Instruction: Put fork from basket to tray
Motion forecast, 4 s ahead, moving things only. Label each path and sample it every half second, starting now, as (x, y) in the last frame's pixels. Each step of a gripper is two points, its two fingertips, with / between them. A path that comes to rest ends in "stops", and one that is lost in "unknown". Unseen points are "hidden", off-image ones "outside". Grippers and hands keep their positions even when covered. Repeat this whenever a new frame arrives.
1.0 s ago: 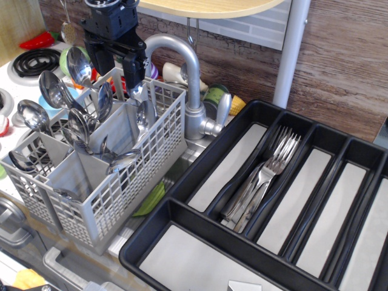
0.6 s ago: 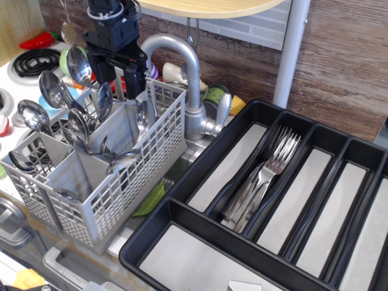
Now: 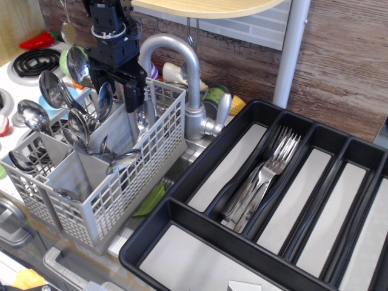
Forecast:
silver fork: (135, 119) (135, 119) (134, 118) (157, 74) (195, 77) (213, 94) (219, 120) (225, 146) (239, 165)
black robot gripper: (104, 97)/(132, 112) (101, 106)/(126, 119) (109, 106)/(124, 115) (130, 59)/(148, 65) (171, 48)/(192, 57) (190, 64)/(212, 72) (195, 96)/(217, 103) (199, 128)/(221, 133) (212, 154)/(235, 159)

